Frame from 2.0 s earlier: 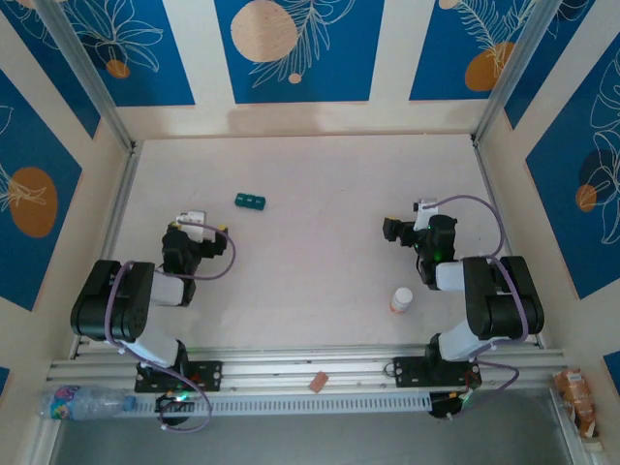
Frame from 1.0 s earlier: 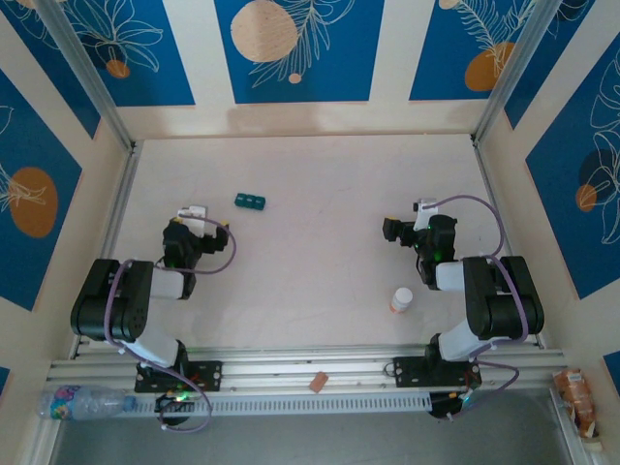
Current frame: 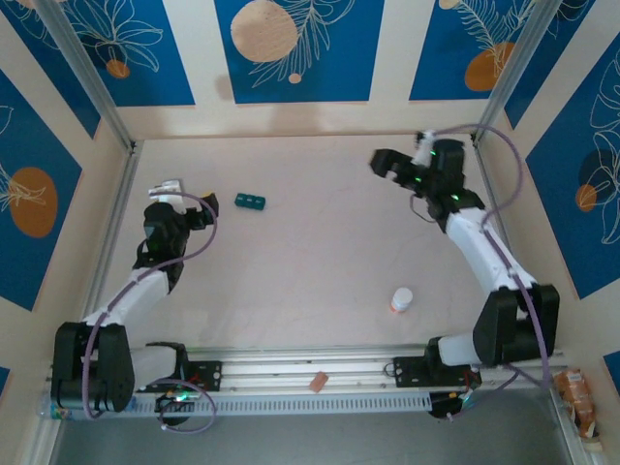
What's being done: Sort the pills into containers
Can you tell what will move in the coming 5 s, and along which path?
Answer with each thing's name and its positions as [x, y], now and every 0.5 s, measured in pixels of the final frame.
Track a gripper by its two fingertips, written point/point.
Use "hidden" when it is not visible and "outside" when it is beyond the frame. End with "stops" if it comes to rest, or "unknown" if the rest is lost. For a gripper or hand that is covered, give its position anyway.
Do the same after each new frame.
teal pill organizer: [250, 201] [250, 201] [250, 201] [250, 202] [249, 207] [249, 211] [252, 218] [256, 224] stops
robot's left gripper: [171, 196]/[206, 190] [182, 214]/[209, 199] [187, 221]/[211, 204] [193, 228]/[217, 210] [195, 228]/[219, 211] [197, 225]/[220, 208] stops
robot's right gripper: [389, 149]/[416, 162] [282, 166]/[306, 167] [266, 183]/[283, 184] [256, 180]/[270, 181] [251, 192]/[260, 191] [255, 202]/[261, 201] [267, 214]/[273, 212] [265, 224]/[279, 218] [254, 216]/[272, 205] [257, 219]/[271, 209] [260, 219]/[269, 212]

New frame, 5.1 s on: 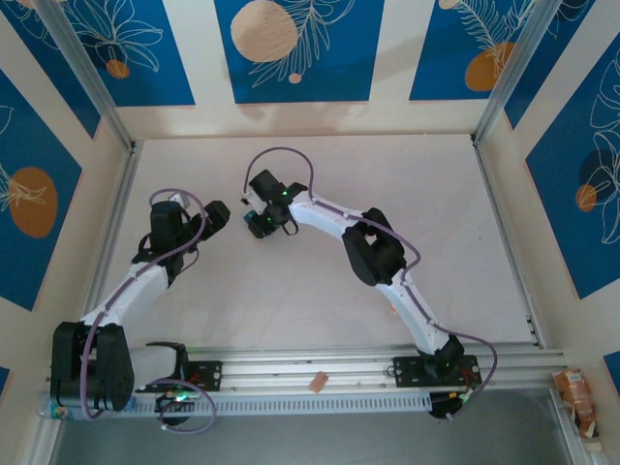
teal pill organizer: [257, 225] [282, 224] [302, 232] [308, 234] stops
robot's left gripper: [200, 223]/[223, 205] [206, 229]/[228, 211] [256, 221]/[276, 209] [288, 223]/[305, 213] [298, 224]/[314, 214] [302, 223]/[317, 213] [310, 212]/[324, 202] [299, 220]/[315, 209] [299, 222]/[315, 211] [300, 222]/[316, 211] [306, 218]/[321, 208]
robot's right gripper: [261, 220]/[271, 214] [286, 220]/[297, 215] [307, 228]/[318, 224] [309, 229]/[320, 226] [312, 230]/[324, 227] [313, 231]/[324, 229] [310, 234]/[321, 231] [314, 232]/[325, 230] [312, 228]/[323, 226] [311, 228]/[322, 226] [307, 233]/[318, 231]

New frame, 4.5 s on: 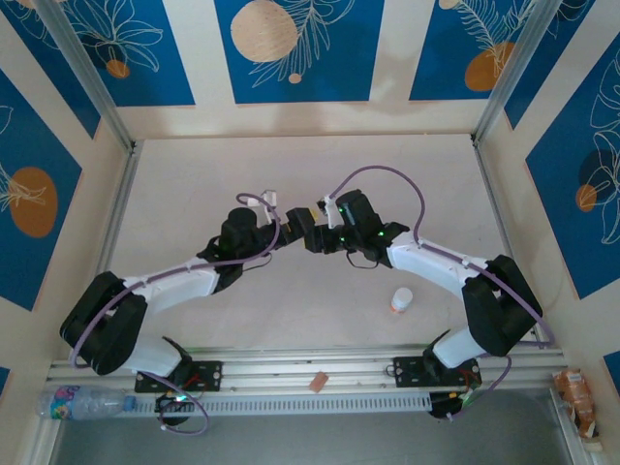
teal pill organizer: [310, 235] [308, 238] [307, 243] [307, 254] [307, 265] [309, 264] [312, 263] [318, 259] stops
robot's left gripper: [300, 222]/[316, 211] [306, 219]/[321, 208] [299, 217]/[317, 207] [261, 216]/[282, 203] [257, 221]/[279, 209] [259, 221]/[280, 209] [262, 221]/[283, 209] [263, 218]/[286, 208] [260, 233]/[290, 232] [274, 243]/[304, 257] [283, 248]/[311, 266]
robot's right gripper: [311, 228]/[322, 226] [307, 233]/[319, 231] [308, 233]/[320, 231] [313, 251]/[324, 248] [310, 262]/[321, 257] [309, 264]/[326, 255] [330, 264]/[348, 257] [341, 239]/[360, 236] [332, 236]/[351, 233] [328, 246]/[347, 242] [328, 246]/[346, 242]

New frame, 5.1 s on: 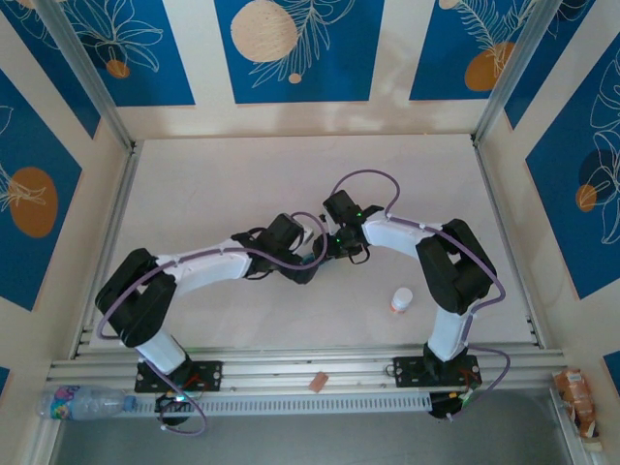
teal pill organizer: [318, 259] [317, 258] [316, 257] [315, 256] [315, 256] [314, 257] [311, 252] [310, 249] stops
robot's left gripper: [283, 247]/[311, 264] [277, 234]/[306, 249] [269, 231]/[299, 242] [275, 218]/[306, 228] [247, 204]/[280, 207] [223, 207]/[257, 203] [220, 213]/[254, 208] [219, 213]/[252, 208] [221, 216]/[253, 210] [218, 219]/[251, 212] [226, 226]/[257, 221]
robot's right gripper: [327, 246]/[346, 242] [326, 246]/[344, 243] [325, 246]/[343, 243] [326, 237]/[345, 235] [317, 250]/[336, 248] [306, 265]/[325, 262] [297, 255]/[315, 253] [303, 237]/[321, 237] [302, 237]/[320, 237] [302, 233]/[320, 232] [318, 215]/[337, 215]

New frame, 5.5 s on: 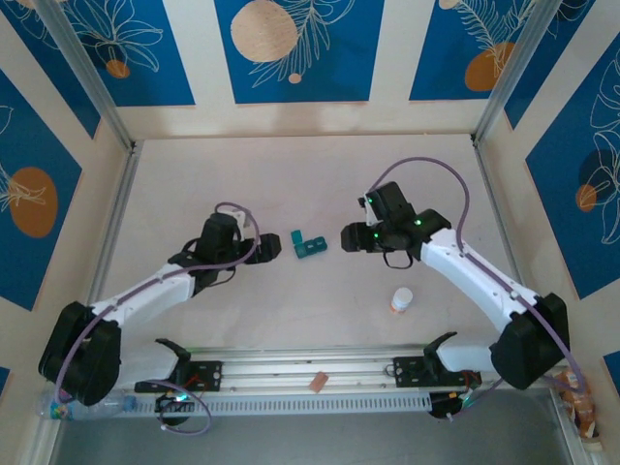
white and orange pill bottle: [401, 300] [401, 300] [401, 300] [396, 296] [390, 290] [353, 233] [336, 199] [320, 205] [311, 213] [305, 220] [303, 222]
robot's left gripper: [248, 241]/[276, 237] [262, 246]/[290, 243] [266, 241]/[293, 237] [268, 239]/[294, 236] [261, 240]/[288, 234] [262, 225]/[292, 228] [277, 208]/[303, 226] [292, 205]/[313, 229] [299, 210]/[314, 229] [302, 214]/[313, 228] [303, 215]/[314, 230]
robot's right gripper: [355, 229]/[377, 229] [388, 260]/[419, 264] [396, 275]/[424, 284] [398, 284]/[417, 290] [392, 274]/[407, 278] [357, 219]/[371, 222] [337, 182]/[350, 184] [323, 194]/[335, 195] [308, 205]/[320, 206] [306, 212]/[317, 213] [303, 213]/[314, 214]

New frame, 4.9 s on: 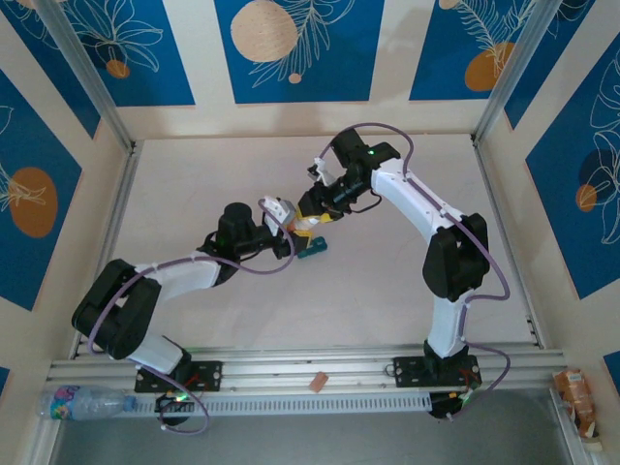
white and orange pill bottle: [303, 222] [302, 222] [303, 218] [300, 207] [306, 206] [308, 207] [310, 207] [312, 207] [309, 207] [304, 209] [305, 210]
robot's left gripper: [303, 215]/[314, 229] [306, 218]/[313, 229] [306, 216]/[314, 226] [302, 205]/[311, 214] [309, 207]/[317, 215] [313, 212]/[321, 220] [314, 211]/[322, 220] [317, 206]/[325, 213] [312, 208]/[320, 215] [302, 208]/[312, 216] [305, 210]/[315, 218]
robot's right gripper: [305, 214]/[316, 215] [303, 214]/[314, 215] [327, 193]/[342, 199] [337, 198]/[356, 208] [325, 186]/[345, 196] [318, 183]/[336, 192] [319, 187]/[330, 192] [322, 183]/[329, 184] [330, 173]/[345, 179] [326, 178]/[344, 191] [318, 182]/[333, 194]

